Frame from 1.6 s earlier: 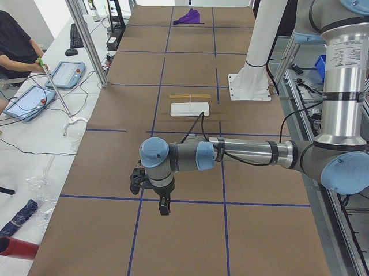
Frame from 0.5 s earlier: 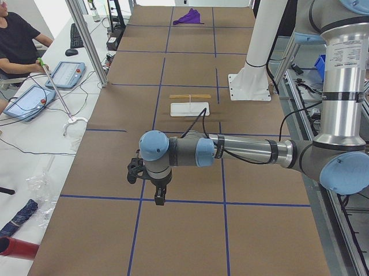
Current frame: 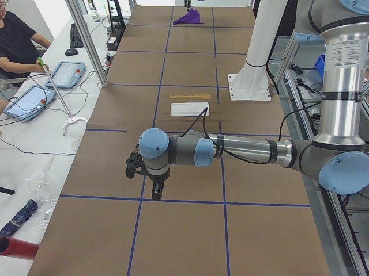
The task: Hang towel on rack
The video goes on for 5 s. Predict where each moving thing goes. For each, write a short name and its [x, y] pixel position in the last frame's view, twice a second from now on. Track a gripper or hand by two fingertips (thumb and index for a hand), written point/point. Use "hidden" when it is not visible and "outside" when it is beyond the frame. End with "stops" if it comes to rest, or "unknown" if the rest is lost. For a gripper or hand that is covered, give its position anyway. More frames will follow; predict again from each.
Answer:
purple towel: [189, 18] [189, 18] [189, 18] [189, 18] [188, 18] [184, 17] [181, 16] [173, 14] [160, 14] [160, 26] [166, 39]
human hand: [44, 65]/[48, 70] [44, 65]/[48, 70] [44, 65]/[48, 70] [44, 65]/[48, 70] [43, 65]/[47, 69] [42, 64]/[46, 69] [40, 61]/[43, 66] [35, 54]/[37, 59] outside outside outside
robot's left gripper: [159, 195]/[164, 174] [158, 193]/[163, 172] [158, 192]/[162, 172] [157, 192]/[162, 171] [157, 192]/[162, 171] [157, 192]/[162, 171] [153, 189]/[159, 169] [142, 183]/[152, 164] [130, 165]/[143, 149] [125, 136]/[135, 121] [133, 103]/[138, 88]
robot's right gripper: [188, 12]/[186, 8] [190, 15]/[187, 10] [192, 18]/[189, 14] [193, 20]/[190, 16] [192, 20]/[190, 17] [189, 19]/[188, 18] [180, 12]/[180, 11] [166, 4]/[166, 4] [159, 10]/[159, 10] [157, 23]/[157, 22] [168, 37]/[168, 37]

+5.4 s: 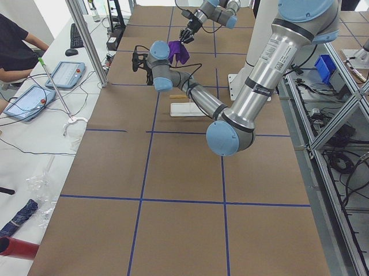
purple towel: [178, 52] [179, 53] [180, 54] [181, 55] [180, 55] [180, 56] [177, 69] [177, 72] [179, 67] [180, 63] [183, 66]
robot's left gripper: [148, 82]/[148, 67] [164, 70]/[161, 55] [171, 67]/[167, 53] [174, 66]/[171, 54] [174, 61]/[173, 59] [174, 58]/[173, 58] [172, 56]/[172, 56] [173, 52]/[173, 52] [171, 45]/[171, 45] [171, 38]/[171, 38] [184, 46]/[184, 46]
robot's right gripper: [178, 47]/[177, 46] [182, 49]/[181, 49] [182, 49]/[182, 49] [182, 49]/[181, 48] [182, 49]/[181, 48] [183, 47]/[182, 46] [190, 43]/[184, 38] [198, 32]/[192, 26] [193, 15]/[189, 9] [188, 6]/outside [187, 4]/outside

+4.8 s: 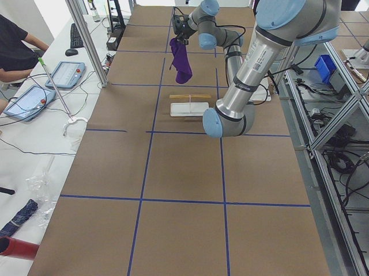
purple towel: [181, 60] [185, 71] [188, 82] [191, 93] [191, 97] [190, 101] stops
robot's left gripper: [178, 42]/[178, 41] [185, 52]/[185, 52] [185, 71]/[185, 70] [187, 88]/[187, 88] [186, 101]/[186, 101] [185, 110]/[185, 110] [187, 114]/[184, 107] [184, 114]/[185, 106] [168, 116]/[173, 108] [146, 139]/[155, 129] [138, 182]/[148, 165]

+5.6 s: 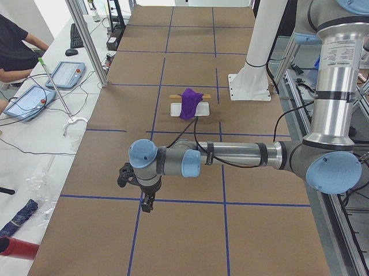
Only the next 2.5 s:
robot's left gripper: [154, 208]/[161, 187] [162, 203]/[167, 182] stops

